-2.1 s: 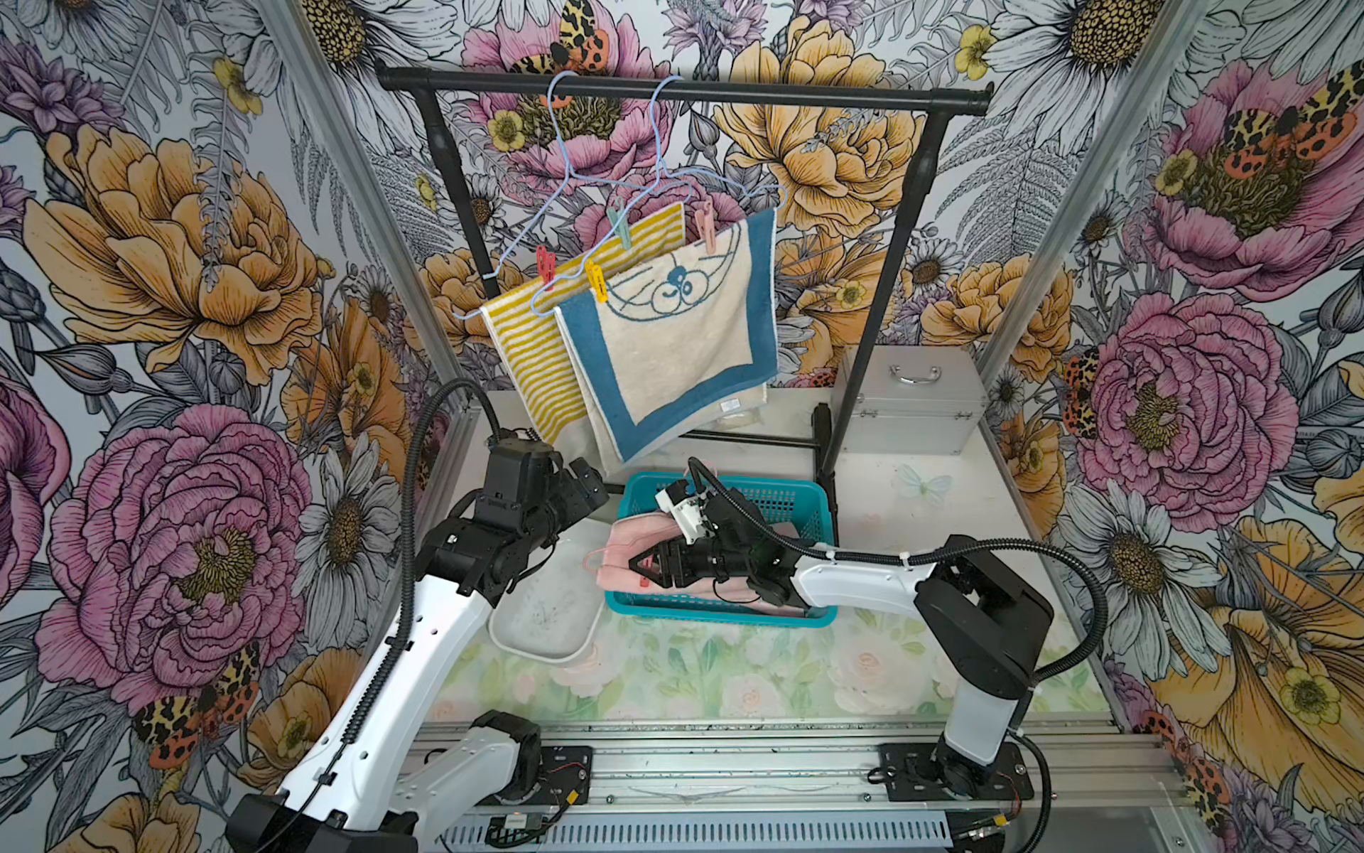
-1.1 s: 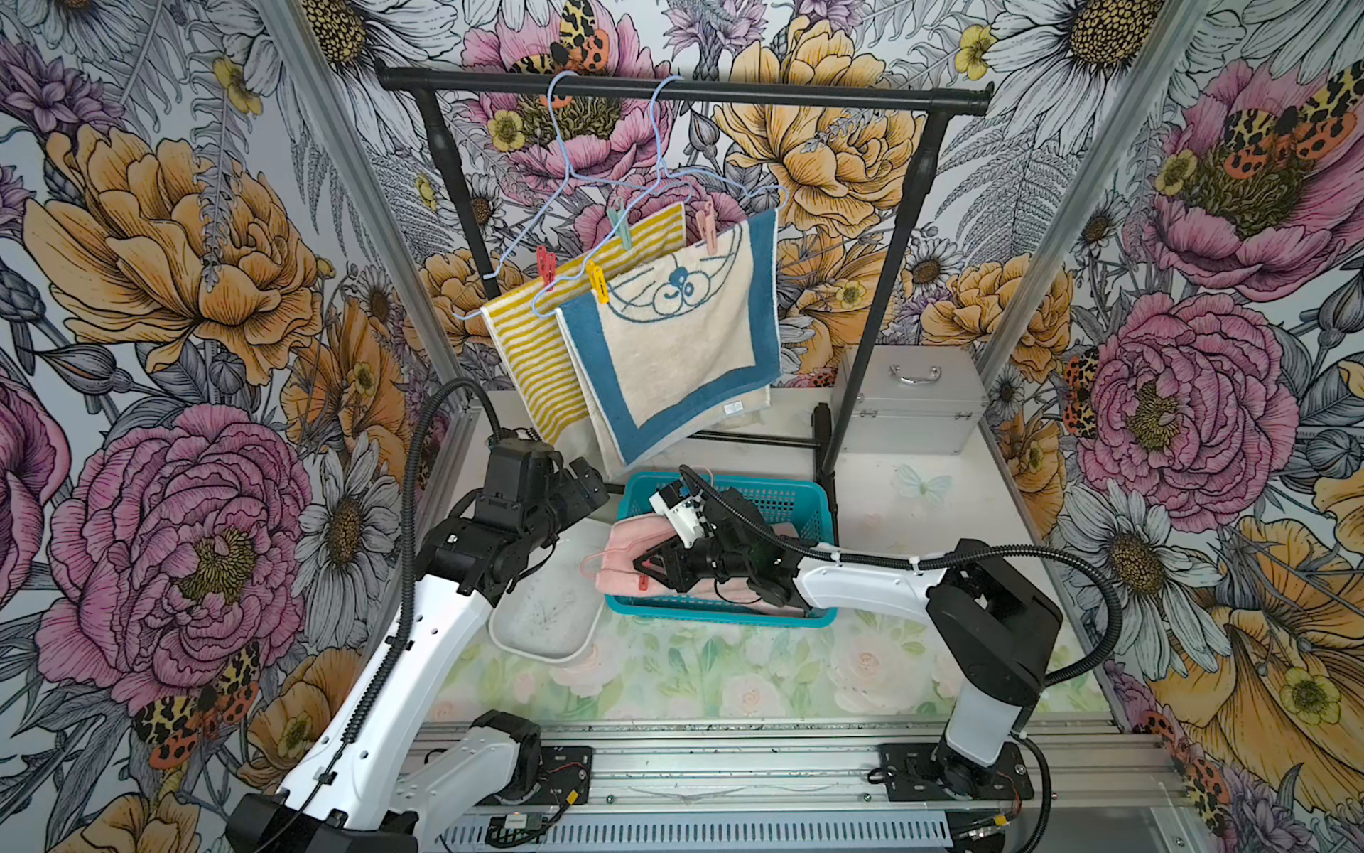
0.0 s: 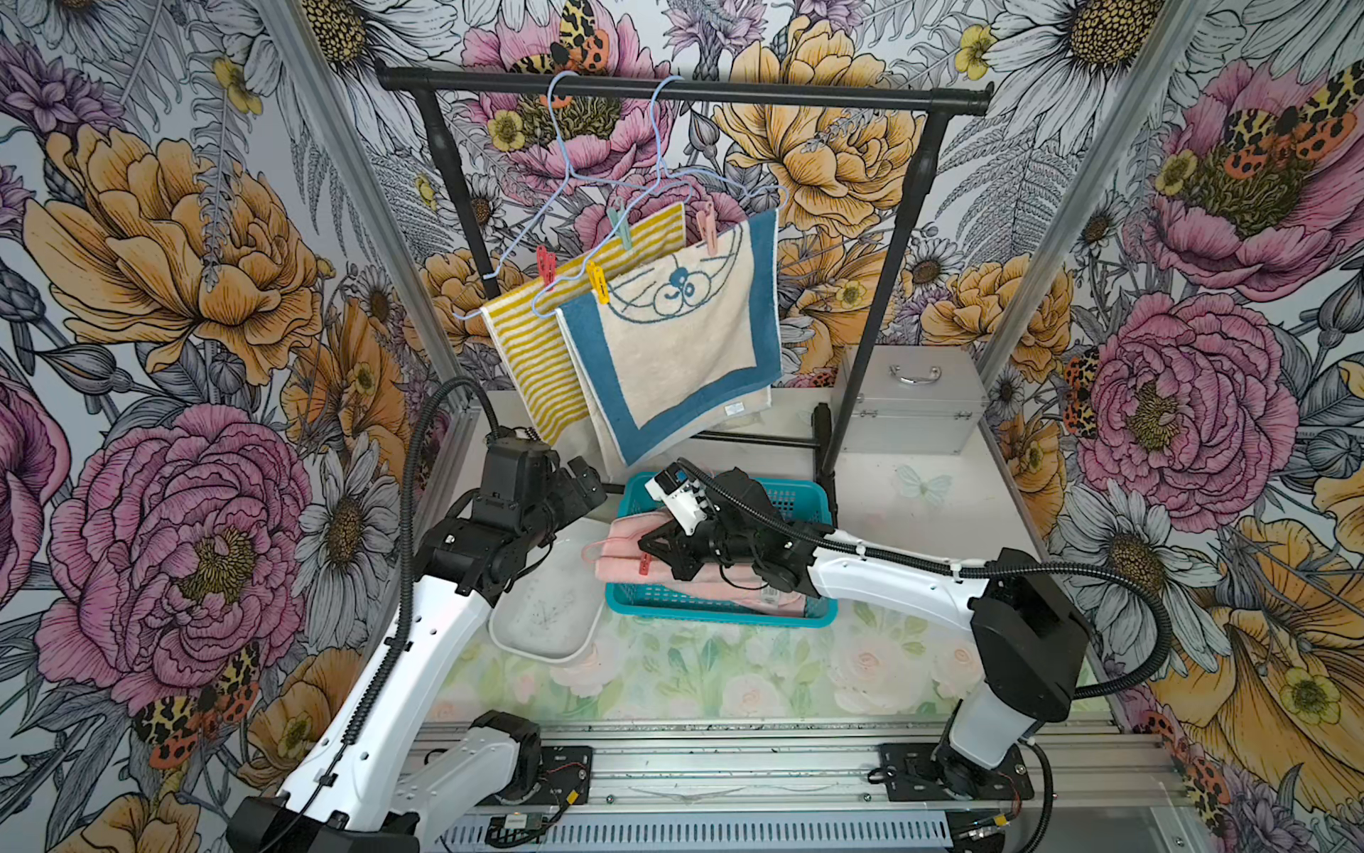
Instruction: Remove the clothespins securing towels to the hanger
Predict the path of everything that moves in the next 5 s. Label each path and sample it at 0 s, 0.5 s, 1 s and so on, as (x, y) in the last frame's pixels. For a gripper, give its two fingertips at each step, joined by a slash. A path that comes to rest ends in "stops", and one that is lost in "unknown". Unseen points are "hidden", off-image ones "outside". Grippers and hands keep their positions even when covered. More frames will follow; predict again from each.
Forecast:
red clothespin: (644, 563) (647, 537) (644, 520) (600, 519) (583, 525) (584, 549) hidden hidden hidden hidden (575, 552)
robot's left gripper: (545, 506)/(595, 475) (543, 508)/(593, 476) (531, 508)/(581, 474) (485, 549)/(529, 504) (490, 569)/(534, 524) (492, 577)/(534, 532) (491, 575)/(534, 530) (555, 502)/(611, 482) (717, 498)/(763, 528) (765, 523)/(796, 570) (763, 538)/(792, 586)
robot's right gripper: (640, 544)/(642, 542) (642, 526)/(644, 524) (648, 509)/(650, 507) (591, 497)/(593, 495) (574, 508)/(576, 506) (574, 537)/(576, 535) (572, 542)/(587, 523) (682, 397)/(702, 386) (787, 445)/(809, 448) (831, 455)/(854, 461) (830, 457)/(852, 463)

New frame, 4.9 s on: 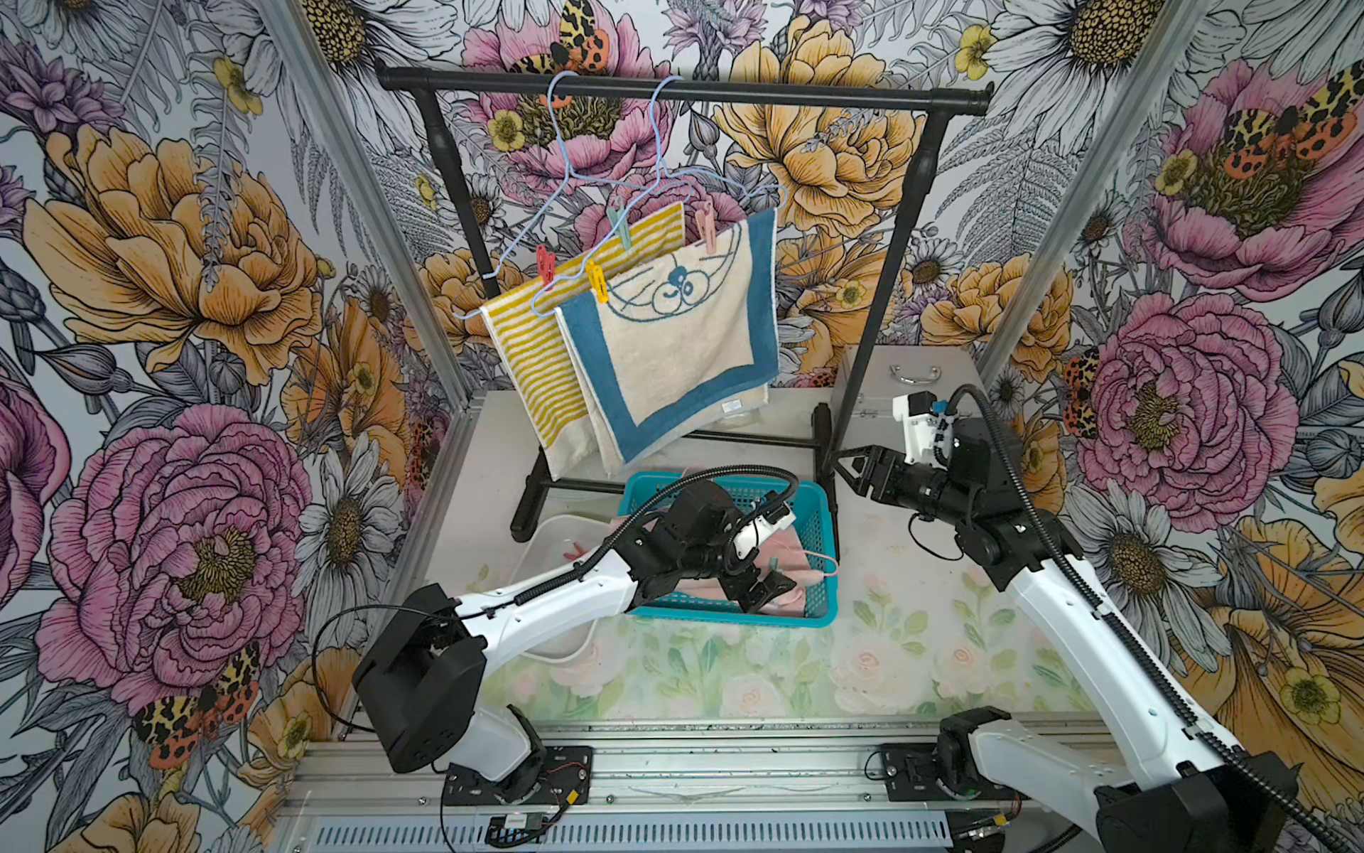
robot's left gripper: (764, 537)/(793, 586) (765, 544)/(790, 585) (775, 540)/(796, 572) (776, 546)/(796, 576) (778, 553)/(795, 576) (776, 561)/(788, 578) (778, 564)/(785, 573) (781, 555)/(787, 563) (776, 529)/(783, 538) (764, 512)/(772, 520) (773, 538)/(780, 545)
robot's right gripper: (830, 457)/(852, 463) (828, 463)/(849, 468) (823, 467)/(844, 471) (821, 467)/(843, 472) (820, 468)/(841, 472) (818, 469)/(838, 474) (814, 471)/(834, 475) (811, 473)/(832, 476) (810, 474)/(830, 476) (805, 478)/(825, 479) (792, 547)/(815, 545)

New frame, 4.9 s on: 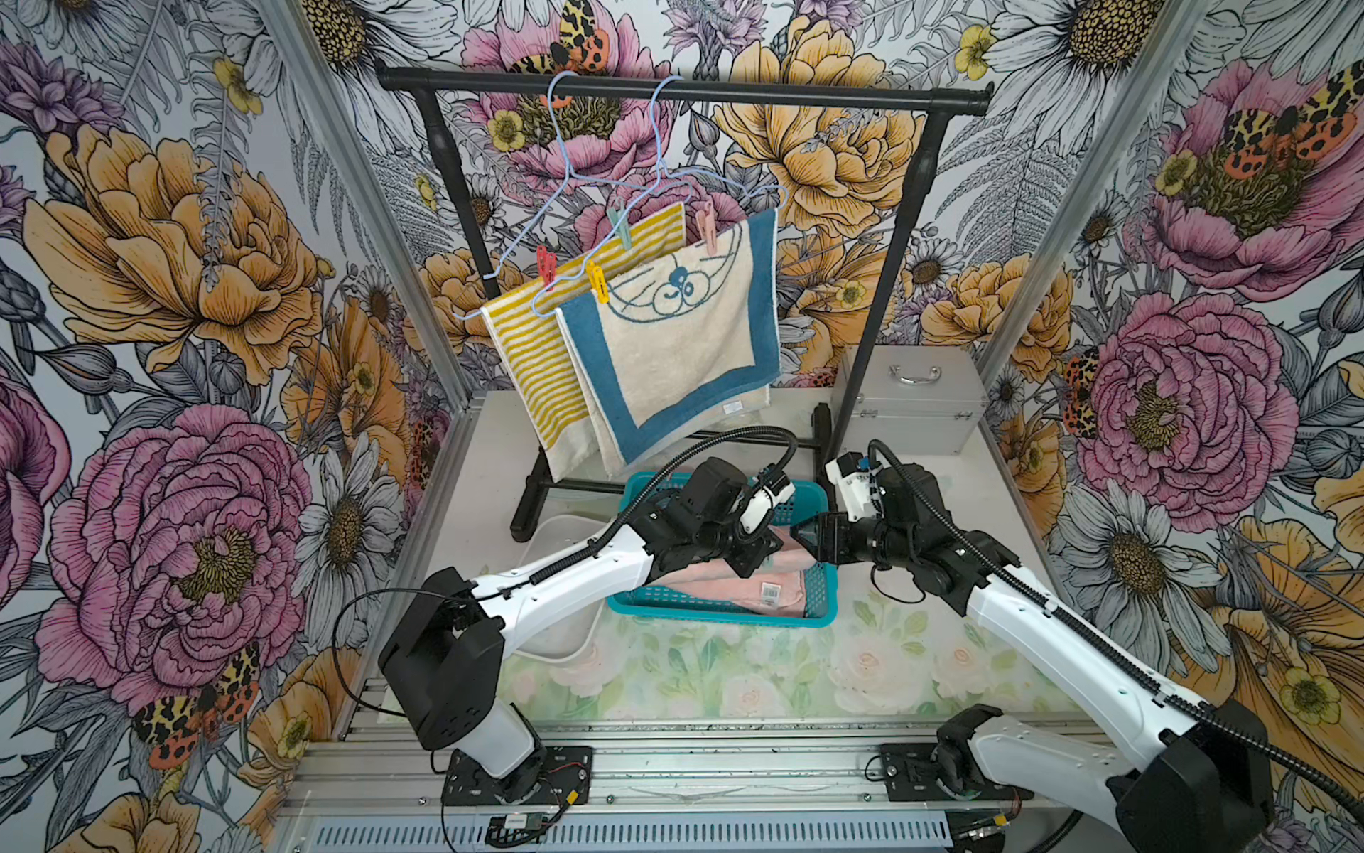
red clothespin: hidden hidden hidden (578, 561) hidden hidden (588, 520) (588, 520) hidden hidden (588, 520)
white plastic tray: (552, 589) (552, 589) (552, 589) (552, 589) (552, 589) (552, 589) (561, 563) stops
robot's left gripper: (773, 538)/(780, 546) (769, 526)/(777, 533) (680, 478)/(690, 483) (557, 518)/(568, 515) (544, 550)/(554, 545) (571, 543)/(580, 538) (575, 504)/(584, 499) (574, 505)/(583, 500) (586, 529)/(595, 525) (562, 535)/(603, 516) (544, 494)/(589, 483)
robot's right gripper: (791, 531)/(814, 530) (809, 562)/(834, 561) (804, 543)/(830, 542) (796, 534)/(821, 532) (794, 534)/(818, 531) (792, 535)/(817, 532) (790, 533)/(815, 530) (789, 534)/(813, 531) (784, 527)/(807, 523) (781, 519)/(804, 515) (780, 518)/(804, 513)

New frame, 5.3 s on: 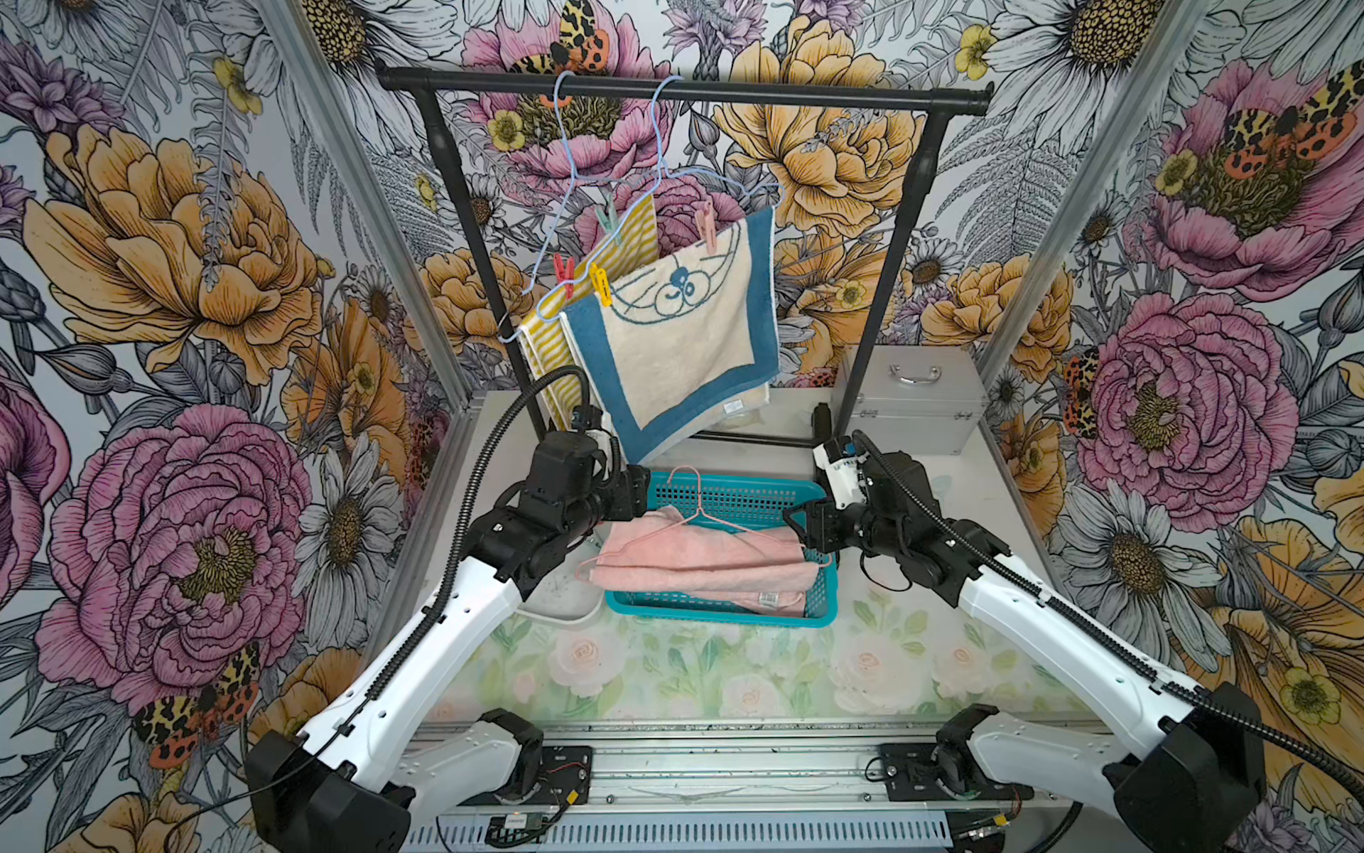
pink wire hanger: (703, 531) (703, 531) (703, 531) (703, 531) (703, 531) (699, 529) (699, 505) (694, 492) (696, 490) (704, 488) (712, 486)
robot's left gripper: (605, 474)/(648, 474) (679, 475)/(715, 477) (693, 495)/(725, 496) (687, 506)/(715, 506) (691, 501)/(710, 502) (705, 493)/(708, 493) (709, 449)/(711, 449) (697, 438)/(700, 438) (708, 434)/(711, 434) (727, 424)/(730, 424) (731, 426)/(733, 426)
robot's right gripper: (783, 515)/(807, 509) (802, 520)/(826, 517) (806, 522)/(830, 519) (806, 522)/(830, 519) (804, 524)/(828, 521) (803, 525)/(827, 521) (787, 531)/(808, 520) (721, 568)/(740, 541) (733, 543)/(746, 521) (725, 551)/(735, 530) (715, 546)/(721, 534)

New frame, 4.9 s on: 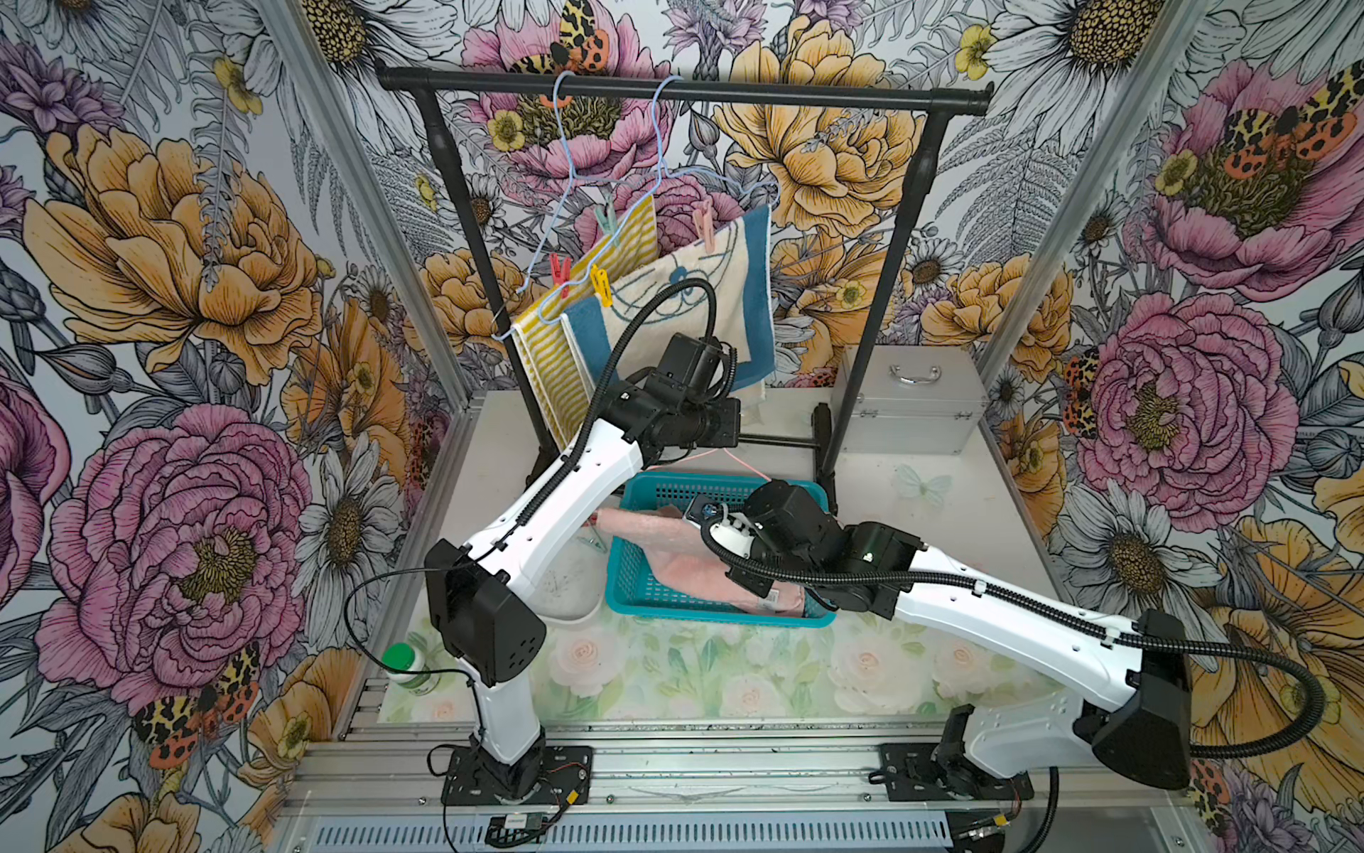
pink towel: (708, 554) (708, 554) (708, 554) (709, 549) (713, 538) (719, 518) (740, 495) (715, 545) (695, 588) (712, 575) (725, 569)
pink wire hanger: (712, 486) (711, 487) (709, 488) (713, 474) (722, 448) (726, 410) (725, 382) (705, 358) (682, 351) (670, 357) (667, 361)
robot's left gripper: (731, 426)/(733, 426) (729, 430)/(732, 430) (728, 429)/(731, 430) (728, 432)/(731, 432) (725, 390)/(728, 390) (725, 337)/(728, 337) (719, 296)/(722, 295) (685, 269)/(688, 269) (651, 260)/(654, 259) (642, 270)/(645, 269) (632, 270)/(635, 269)
robot's right gripper: (716, 548)/(724, 533) (713, 543)/(721, 526) (711, 542)/(715, 533) (711, 538)/(712, 536) (714, 540)/(715, 538) (716, 553)/(717, 551) (732, 571)/(732, 570) (730, 592)/(730, 591) (735, 590)/(736, 590) (748, 523)/(749, 522) (779, 508)/(783, 507)

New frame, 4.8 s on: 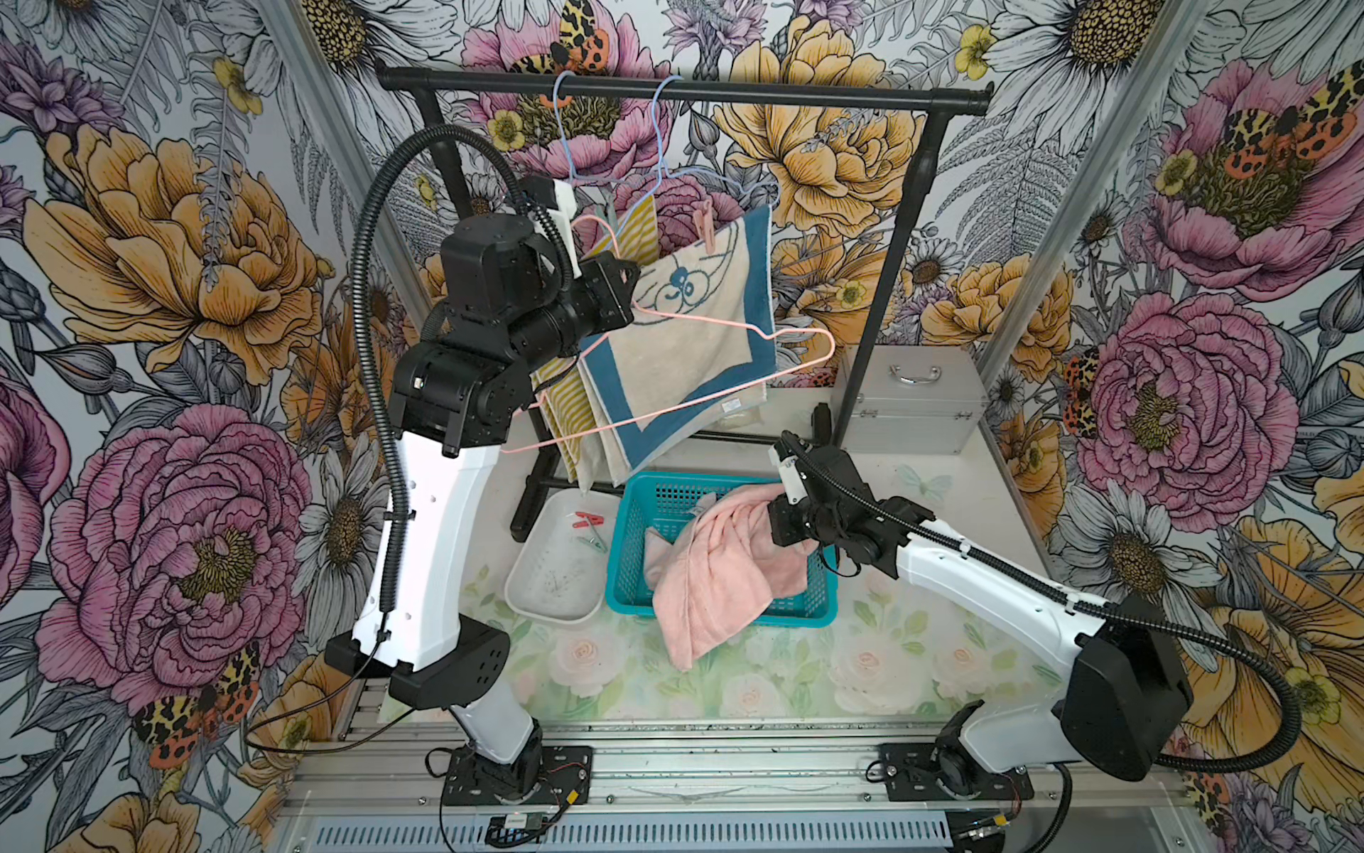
pink wire hanger: (667, 358) (667, 367) (658, 369) (651, 372) (645, 373) (647, 387) (650, 409) (656, 429) (665, 432) (667, 433) (696, 421)
robot's left gripper: (633, 269)/(636, 268) (634, 280)/(636, 279) (624, 281)/(627, 279) (621, 288)/(624, 287) (610, 283)/(613, 282) (617, 299)/(620, 298) (627, 323)/(630, 322) (651, 351)/(654, 352) (671, 358)/(674, 360) (674, 356)/(677, 358) (625, 336)/(677, 367)
robot's right gripper: (771, 507)/(772, 507) (757, 519)/(786, 509) (692, 590)/(715, 573) (672, 582)/(689, 574) (673, 548)/(694, 541) (699, 532)/(724, 521) (775, 486)/(802, 477) (768, 468)/(795, 449) (756, 480)/(768, 467) (752, 489)/(753, 487) (767, 484)/(769, 483)

